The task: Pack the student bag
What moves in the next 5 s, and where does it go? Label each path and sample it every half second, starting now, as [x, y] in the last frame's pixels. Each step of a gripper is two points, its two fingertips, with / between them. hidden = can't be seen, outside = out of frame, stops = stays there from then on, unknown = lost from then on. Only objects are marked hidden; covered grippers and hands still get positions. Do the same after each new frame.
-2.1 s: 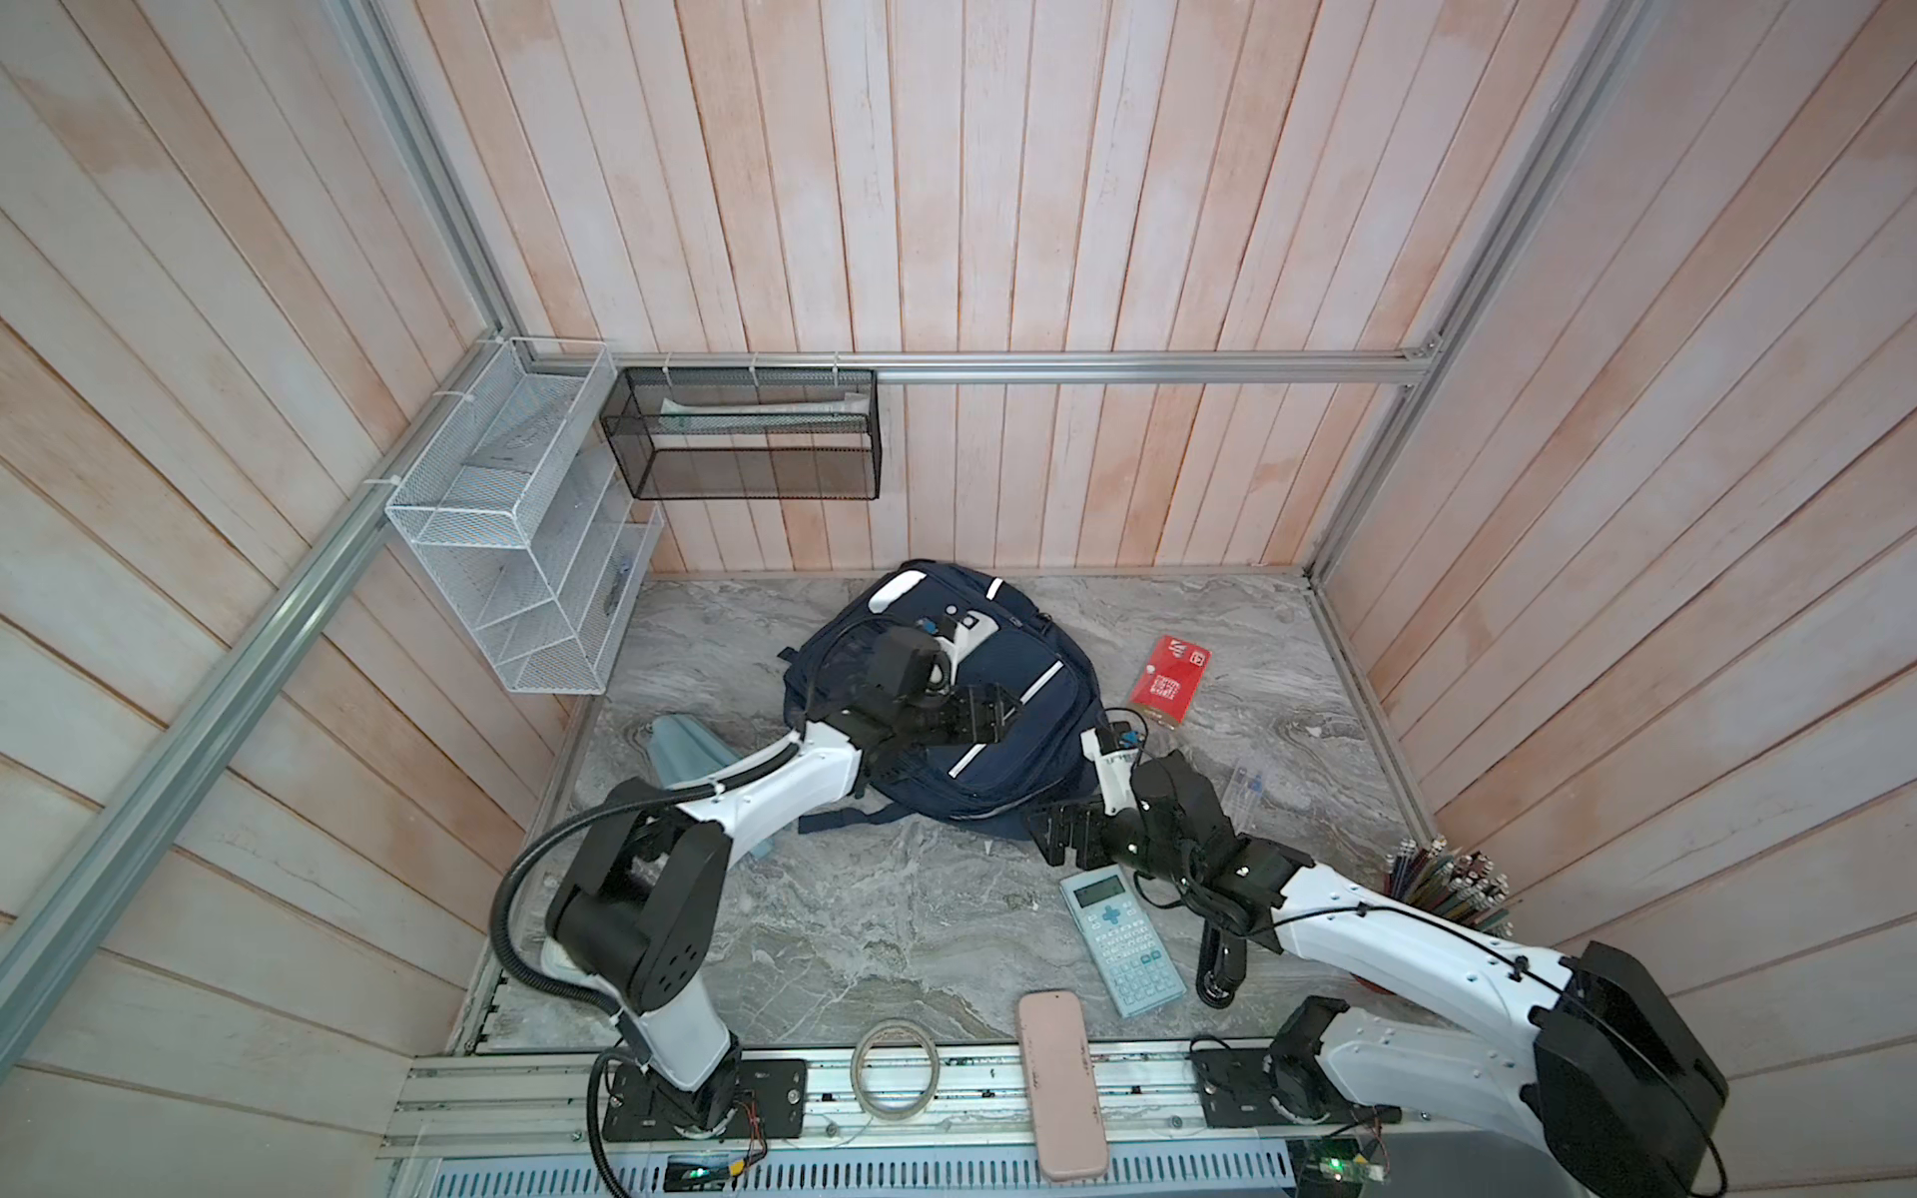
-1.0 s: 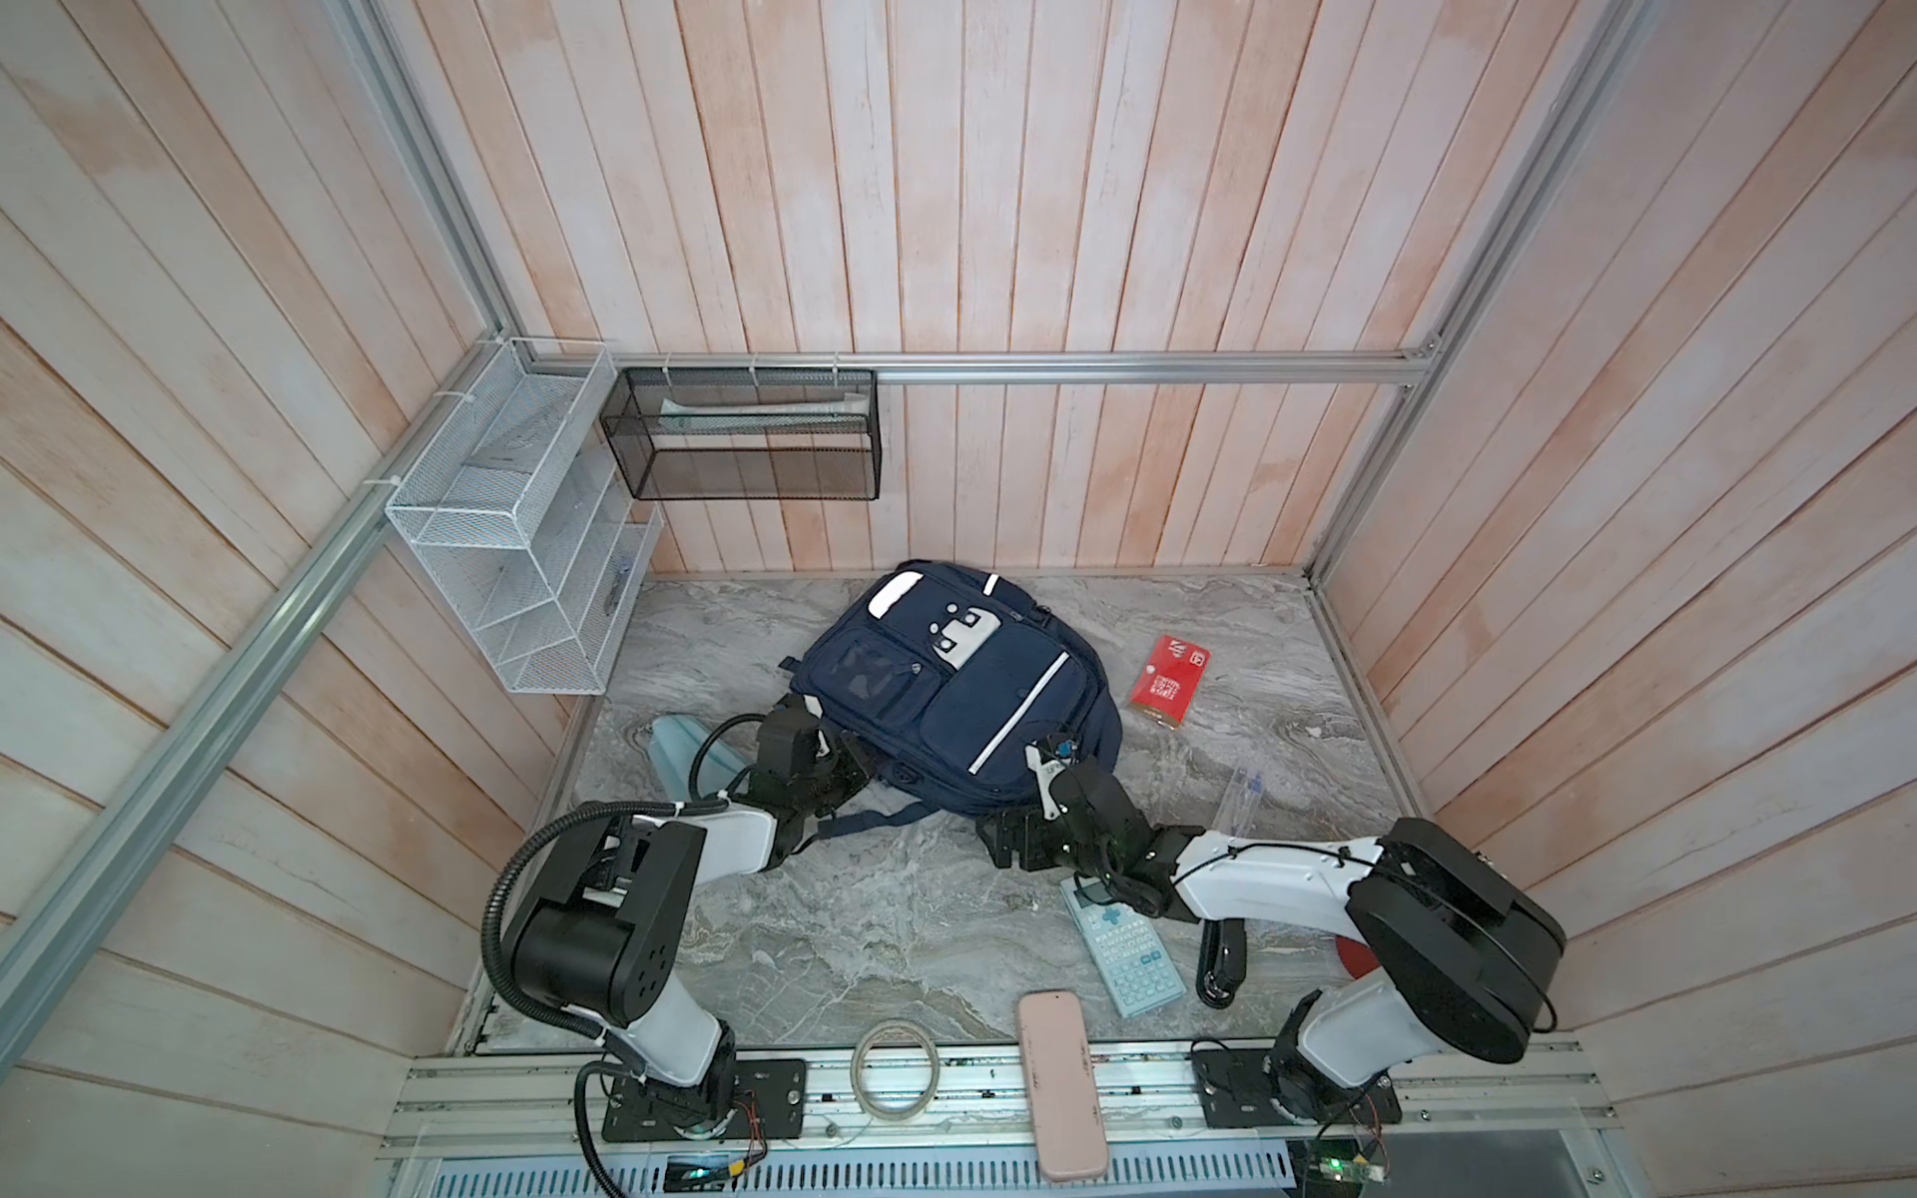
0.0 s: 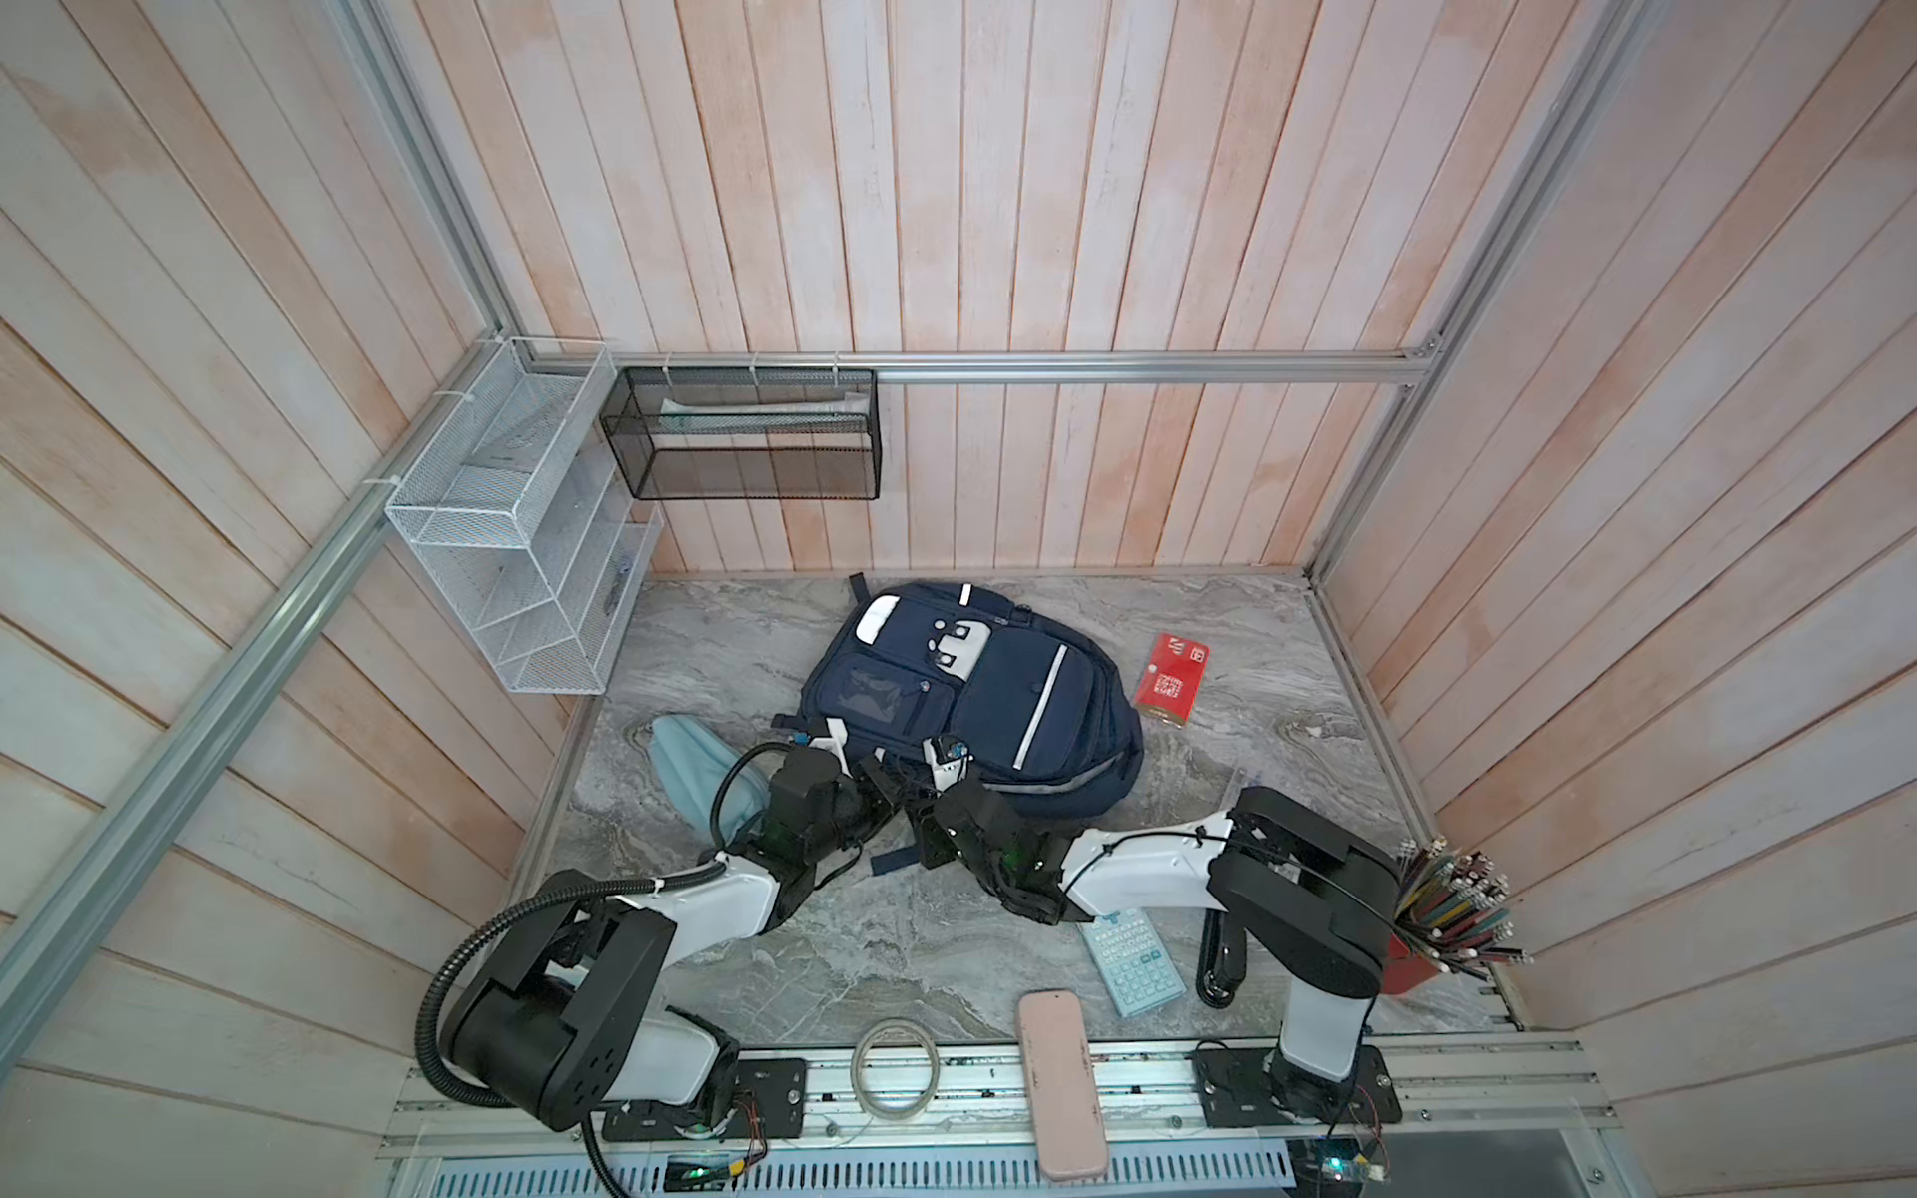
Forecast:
left gripper: [896, 770]/[905, 782] [892, 772]/[901, 784] [892, 775]/[901, 787] [898, 781]/[907, 793] [904, 787]/[913, 799] [896, 786]/[905, 798] [868, 774]/[875, 786] [858, 775]/[864, 787] [877, 797]/[881, 809] [890, 811]/[893, 823] [872, 803]/[873, 815]
right gripper: [917, 848]/[908, 812] [956, 863]/[949, 830] [974, 869]/[967, 839] [960, 862]/[953, 833] [946, 855]/[938, 827] [960, 847]/[953, 821] [1017, 838]/[1012, 813] [1030, 839]/[1026, 815] [975, 854]/[968, 830] [944, 856]/[936, 833] [1015, 824]/[1008, 804]

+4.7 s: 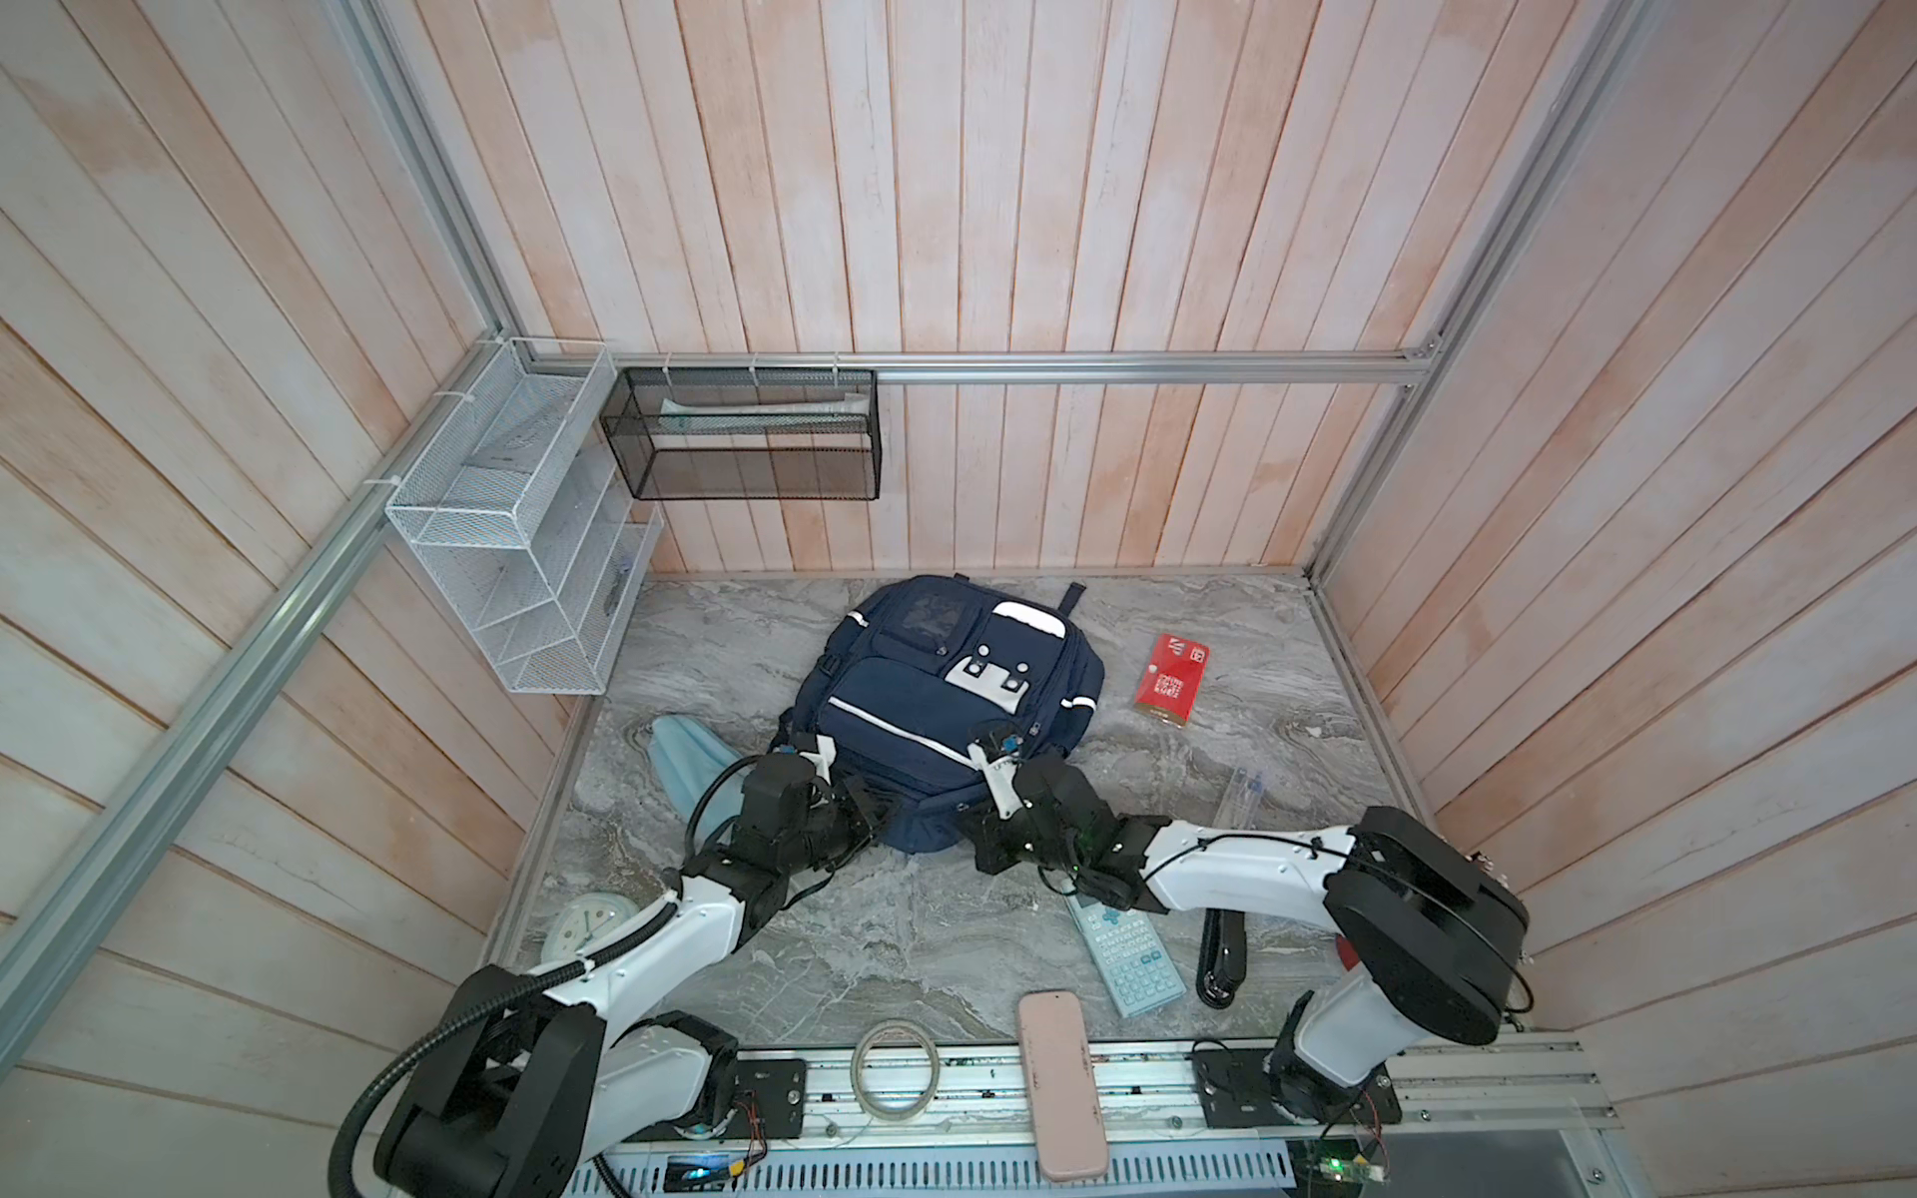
left gripper: [884, 803]/[887, 815] [864, 803]/[864, 815] [852, 779]/[855, 791] [841, 742]/[844, 754] [858, 691]/[861, 706] [925, 709]/[926, 734] [982, 749]/[986, 764] [979, 764]/[982, 776] [979, 749]/[982, 761] [974, 753]/[977, 768] [995, 758]/[997, 773]
right gripper: [970, 836]/[962, 815] [1045, 816]/[1039, 797] [1075, 783]/[1071, 760] [1086, 747]/[1085, 730] [1054, 779]/[1054, 761] [1050, 754]/[1047, 739] [1027, 752]/[1024, 737] [1027, 746]/[1024, 731] stops

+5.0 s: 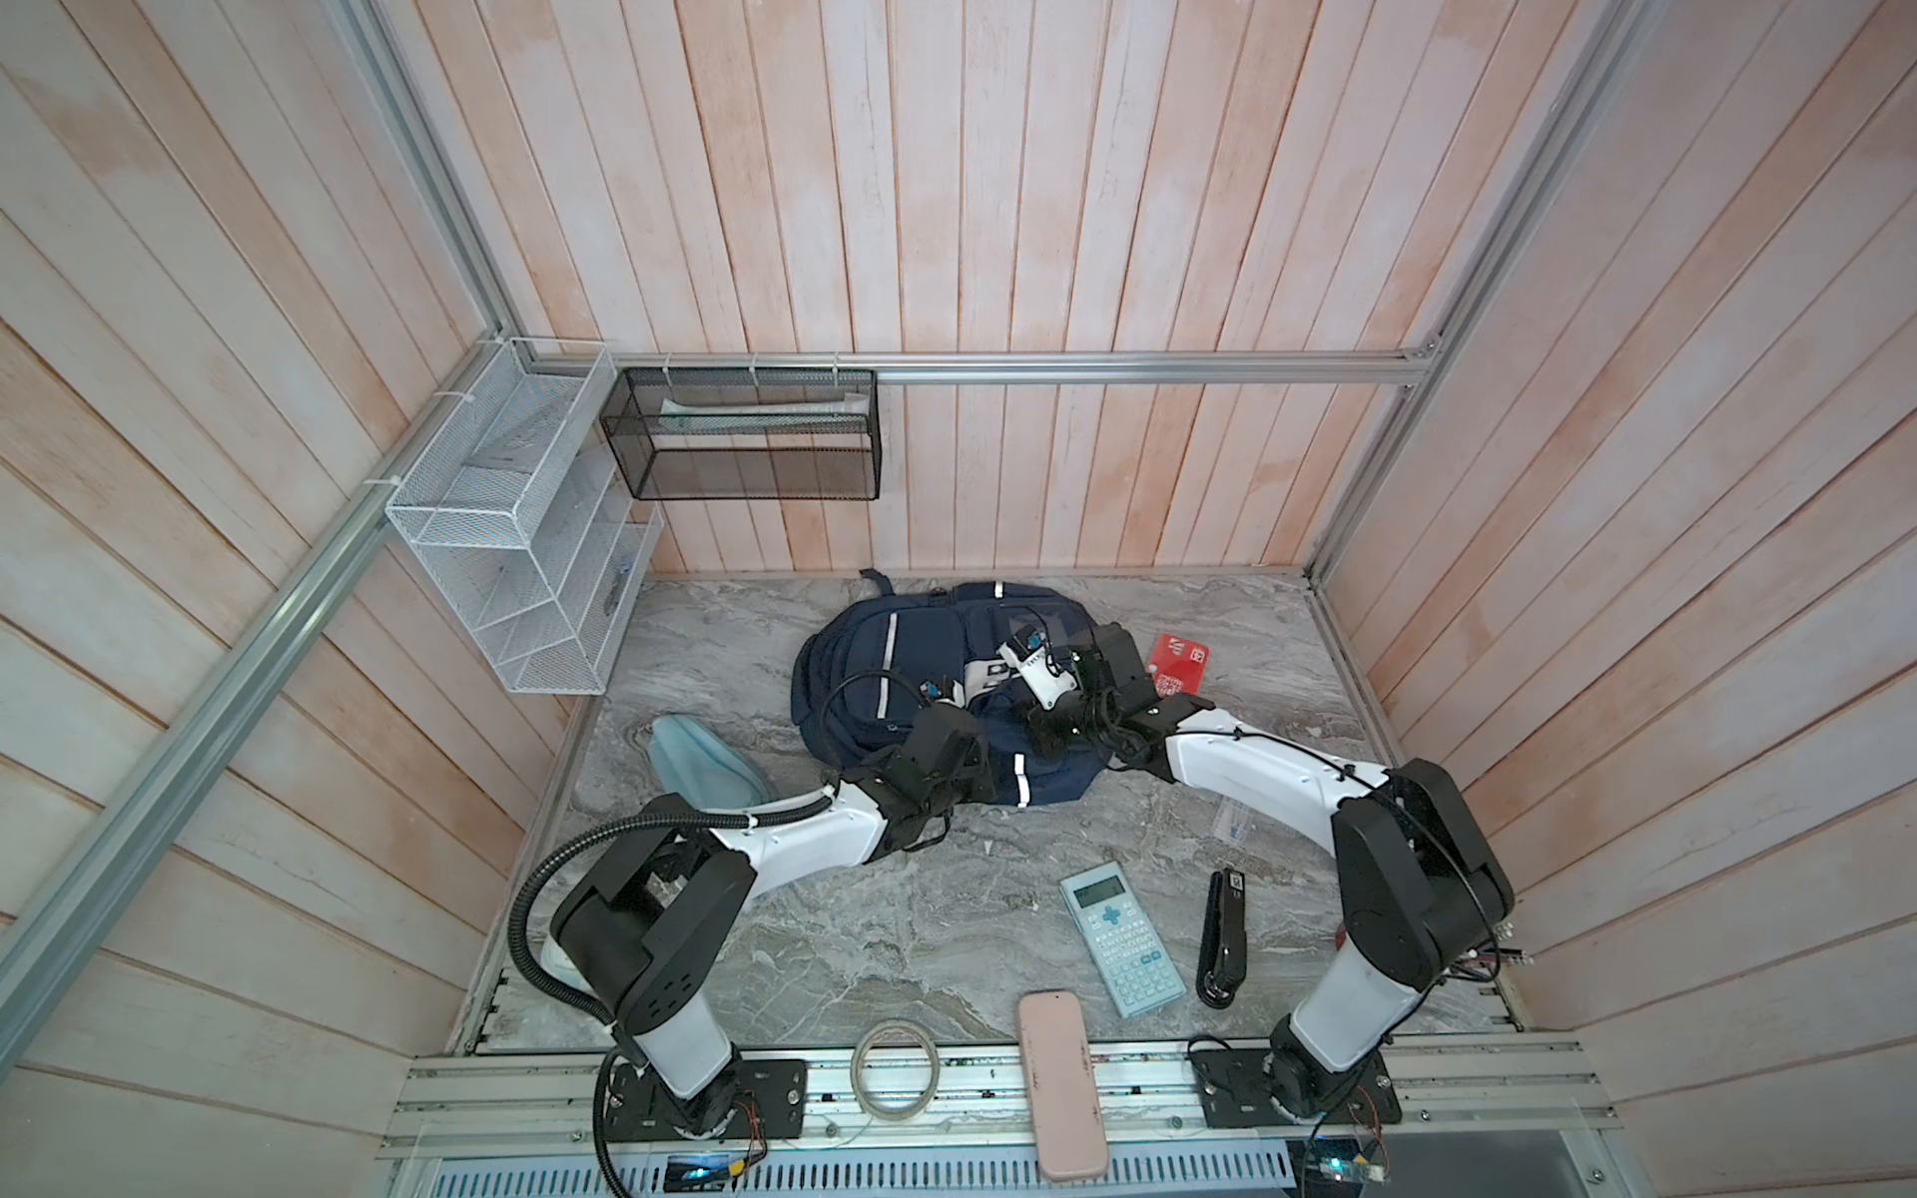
navy blue backpack: [953, 692] [951, 693] [944, 697] [938, 702] [950, 712] [963, 710] [958, 715] [973, 723] [989, 732] stops
left gripper: [995, 758]/[997, 773] [997, 742]/[1000, 757] [952, 756]/[954, 769] [915, 766]/[915, 778] [891, 756]/[891, 768] [881, 745]/[881, 757] [912, 774]/[912, 786] [888, 768]/[888, 780] [864, 762]/[864, 774] [891, 787]/[891, 799] [915, 808]/[915, 820]
right gripper: [1024, 731]/[1021, 719] [1019, 739]/[1016, 727] [992, 764]/[989, 752] [969, 786]/[966, 774] [991, 794]/[988, 782] [1027, 783]/[1024, 771] [1033, 791]/[1030, 779] [1014, 806]/[1011, 794] [995, 821]/[992, 809] stops

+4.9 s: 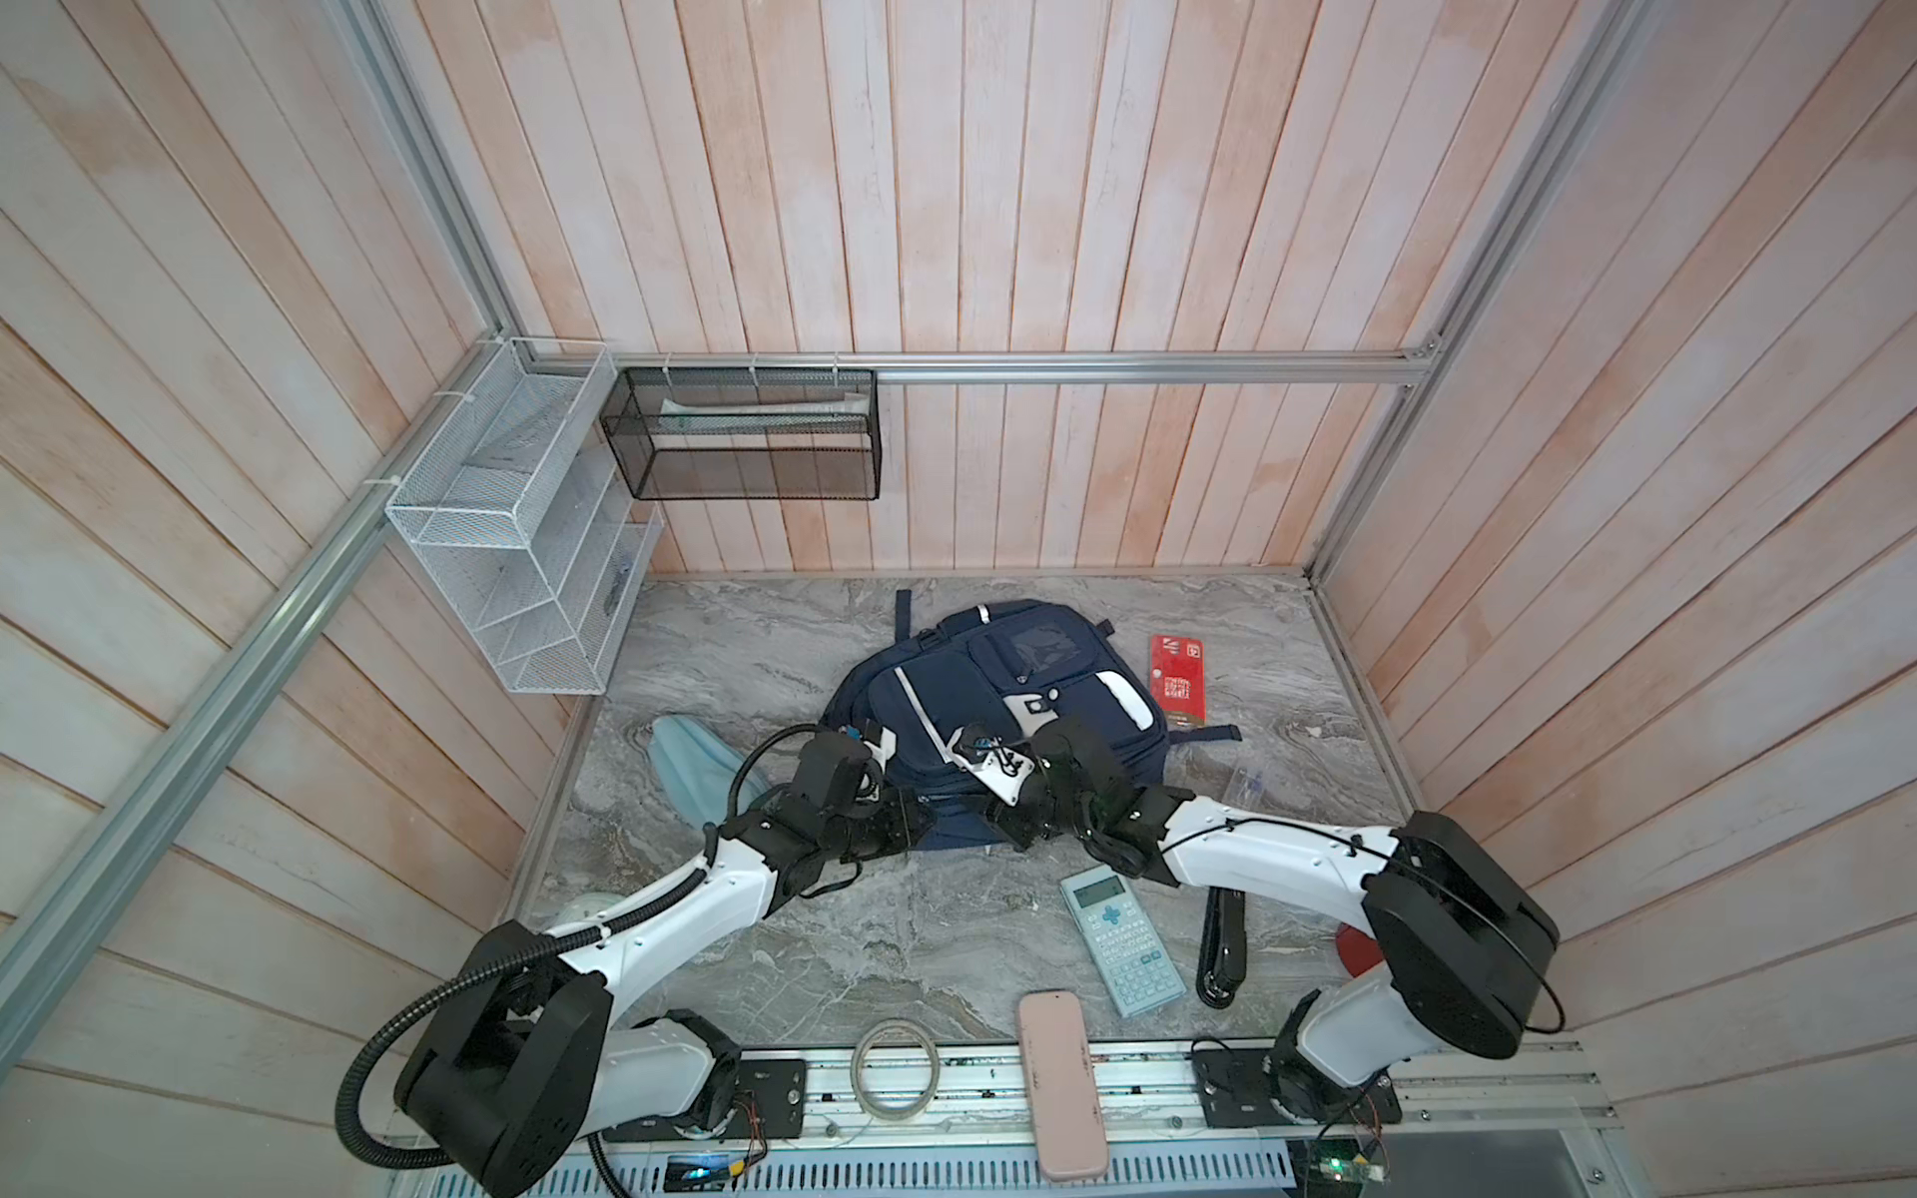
left gripper: [920, 812]/[920, 824] [901, 800]/[901, 812] [847, 764]/[849, 776] [885, 789]/[886, 801] [898, 800]/[898, 812] [888, 795]/[890, 807] [878, 791]/[881, 803] [913, 773]/[914, 787] [930, 769]/[930, 784] [921, 759]/[921, 774] [896, 750]/[896, 764]
right gripper: [991, 818]/[988, 806] [968, 834]/[965, 822] [973, 847]/[969, 835] [983, 824]/[980, 812] [971, 808]/[968, 796] [952, 798]/[949, 786] [933, 788]/[930, 776] [949, 763]/[946, 751] [958, 748]/[955, 736] stops

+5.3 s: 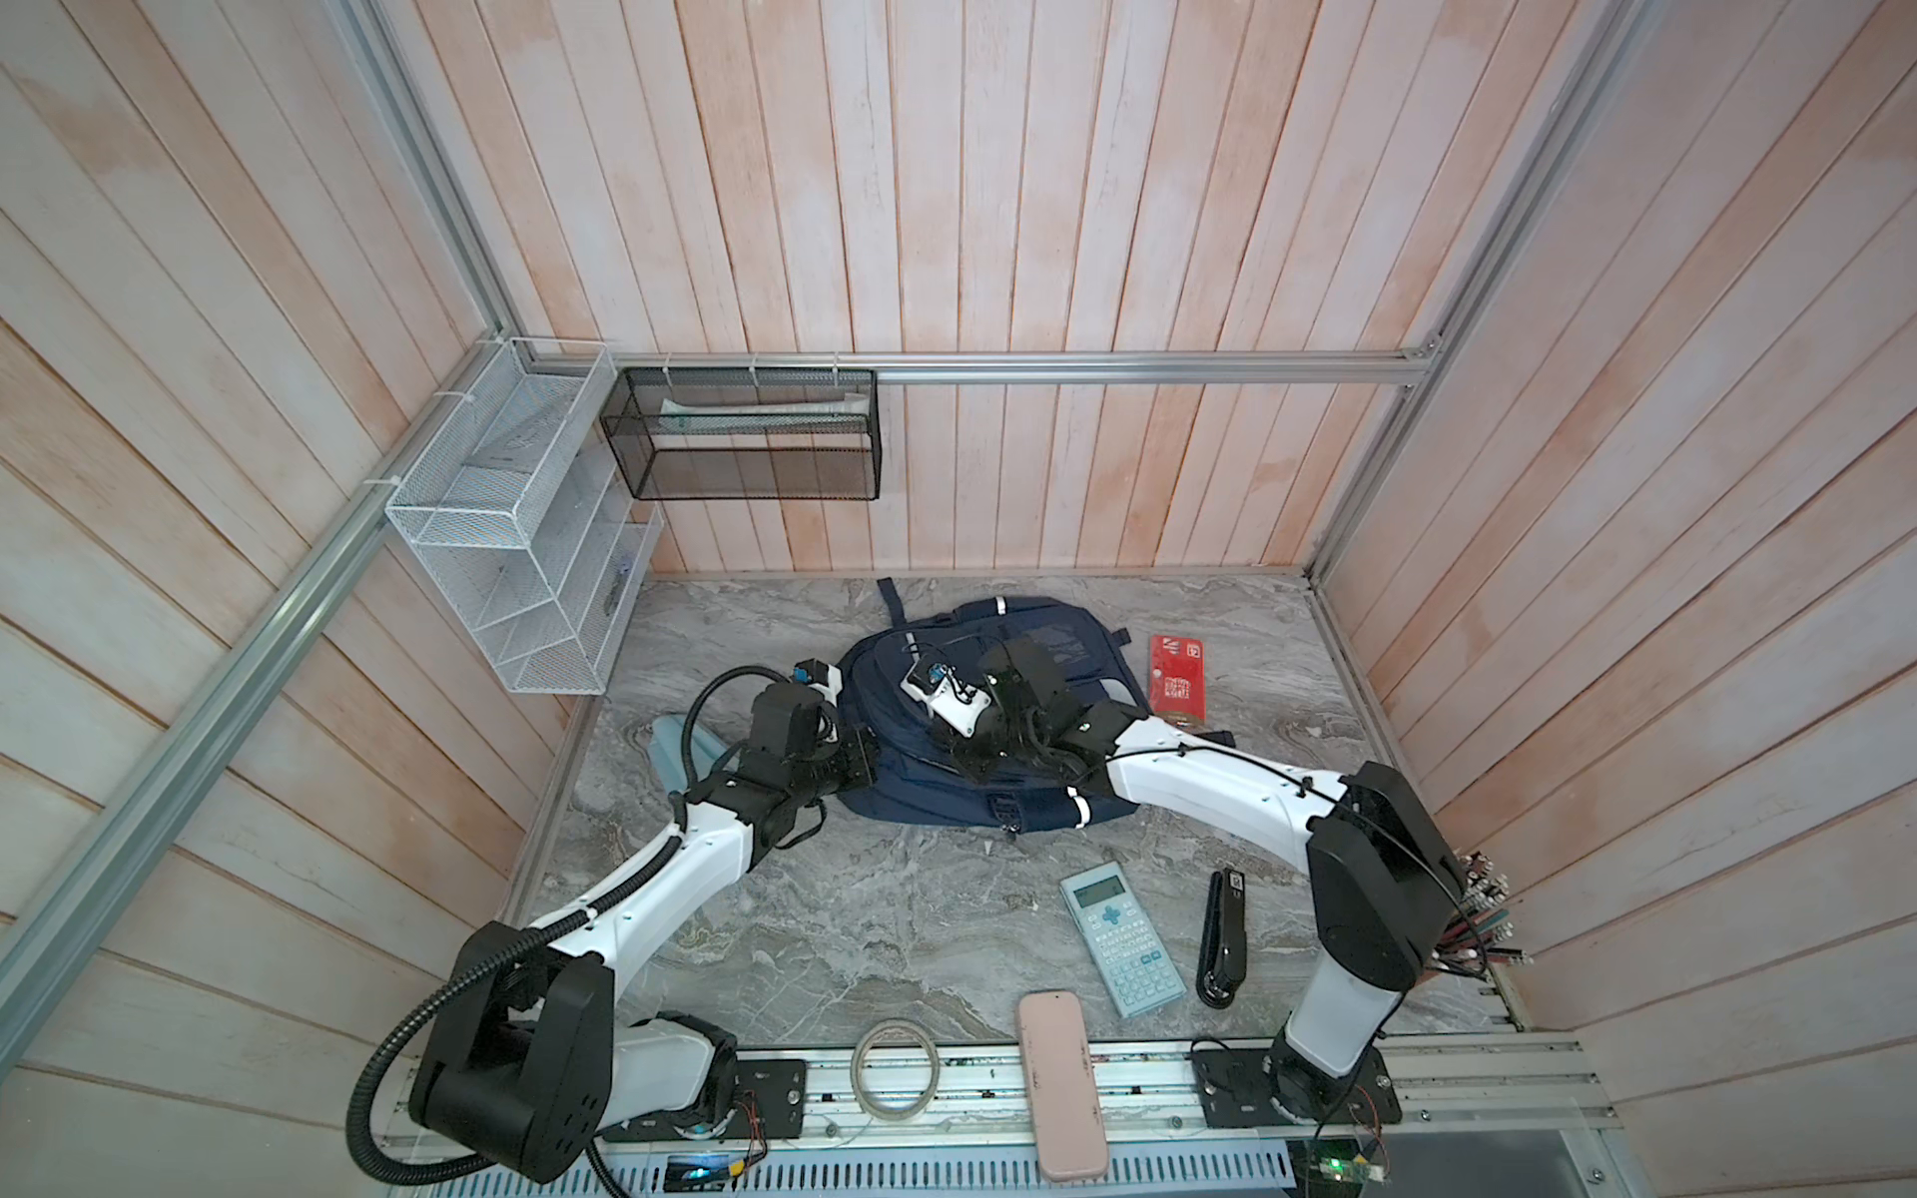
navy blue backpack: [988, 713] [991, 728] [991, 734] [988, 734] [970, 731] [935, 719] [936, 722] [950, 727] [964, 737] stops
left gripper: [875, 749]/[875, 761] [863, 740]/[866, 752] [869, 776]/[872, 788] [836, 746]/[839, 758] [827, 734]/[830, 746] [905, 797]/[905, 809] [908, 797]/[908, 809] [887, 787]/[888, 799] [851, 745]/[854, 758] [836, 690]/[842, 711] [817, 669]/[829, 702]
right gripper: [953, 755]/[949, 743] [949, 752]/[947, 740] [911, 791]/[908, 779] [920, 812]/[917, 800] [970, 815]/[968, 803] [1012, 821]/[1006, 809] [972, 830]/[969, 818] [975, 830]/[972, 818] [999, 822]/[996, 810] [1008, 825]/[1005, 813] [990, 831]/[984, 816]

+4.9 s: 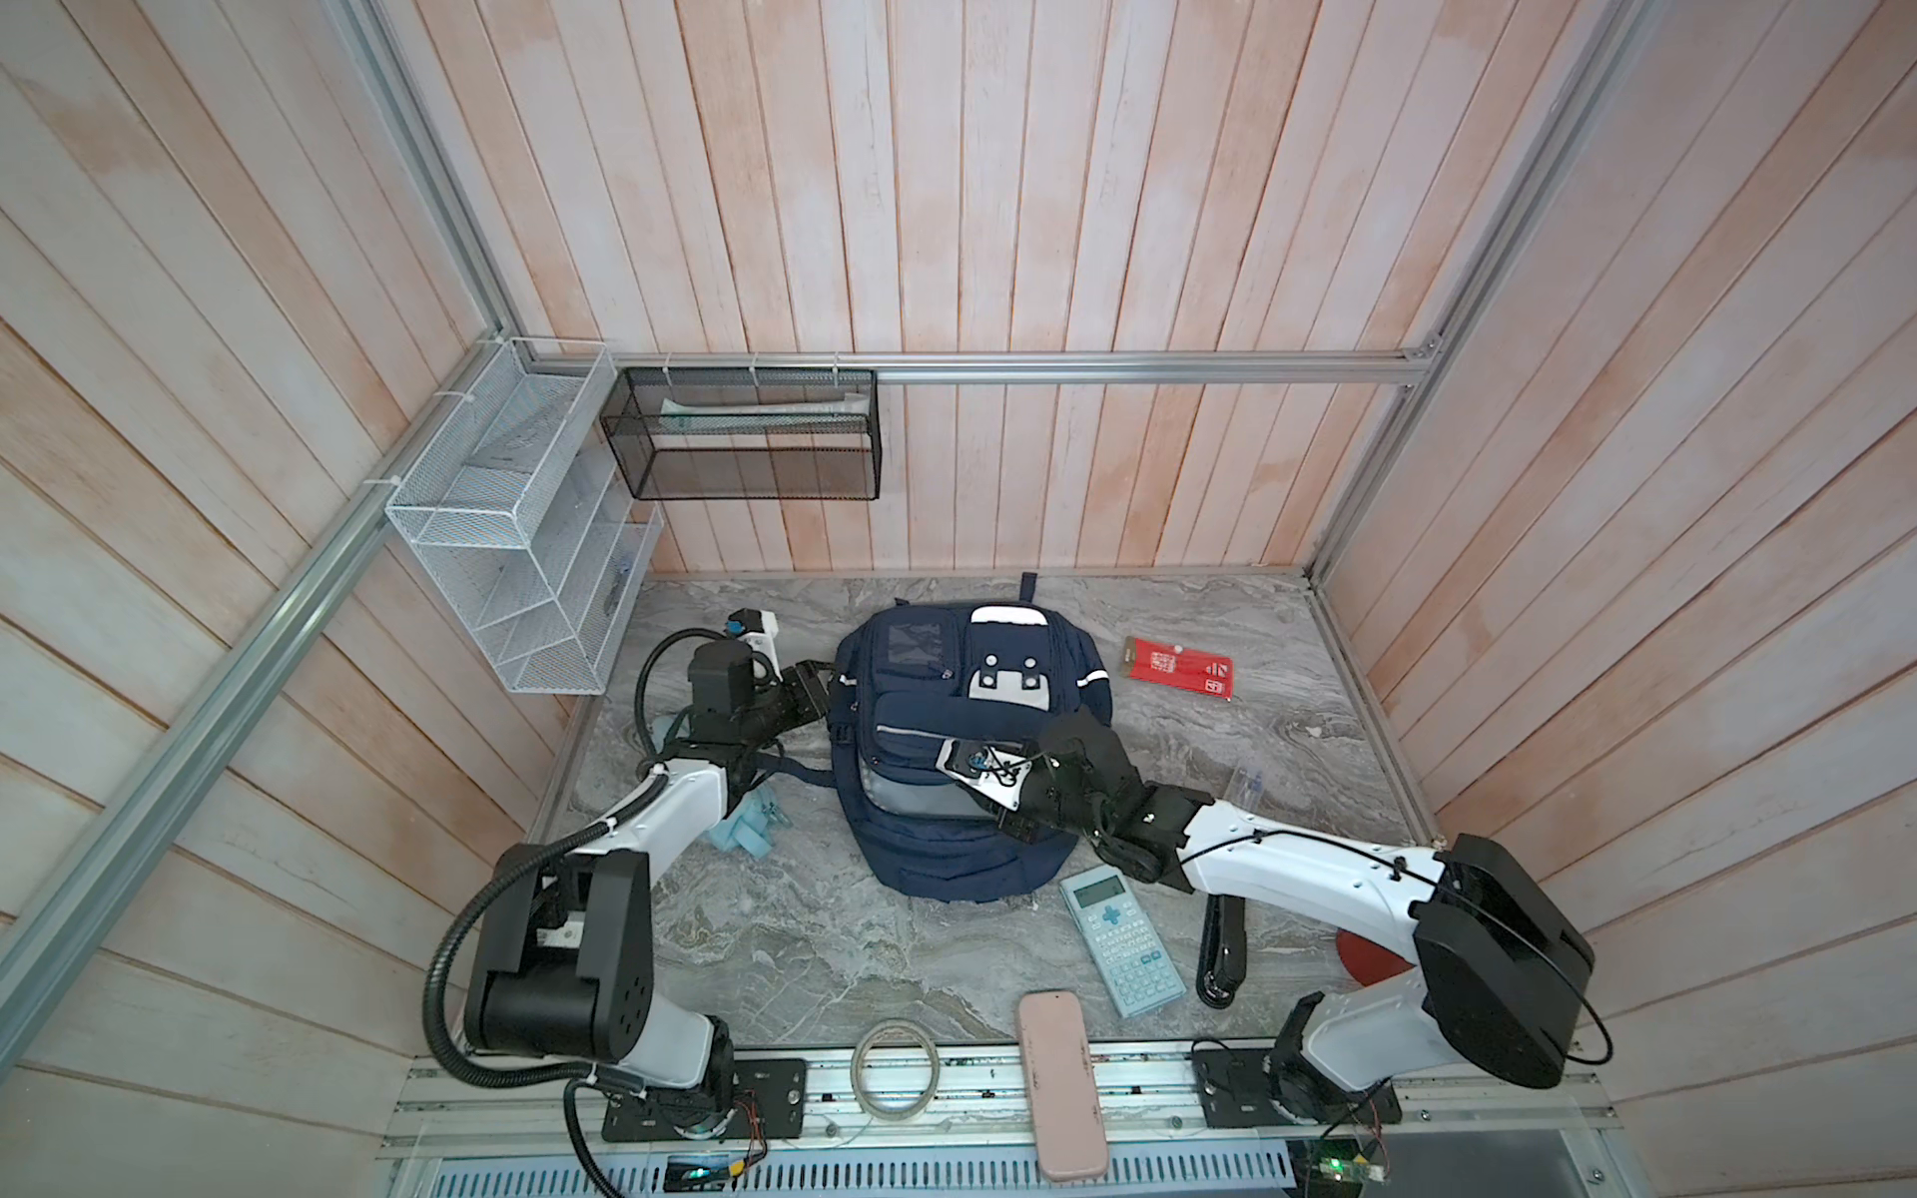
light blue pencil pouch: [710, 782] [710, 782] [711, 784] [716, 789] [731, 798] [797, 782] [1015, 727] [1152, 702] [1127, 721] [1101, 739] [1101, 774]
left gripper: [824, 662]/[836, 695] [788, 699]/[804, 732] [757, 734]/[774, 766] [738, 754]/[753, 784] [743, 738]/[758, 768] [788, 711]/[791, 749] [938, 751]/[926, 793] [1005, 797]/[991, 820] [995, 747]/[983, 766] [985, 696]/[975, 712] [980, 674]/[973, 689]
right gripper: [1006, 827]/[1003, 815] [922, 849]/[908, 822] [836, 861]/[813, 825] [768, 856]/[741, 820] [790, 853]/[763, 815] [854, 821]/[839, 800] [1063, 788]/[1052, 764] [1184, 770]/[1178, 746] [1171, 793]/[1165, 771] [1159, 816]/[1153, 795] [1154, 828]/[1148, 809]

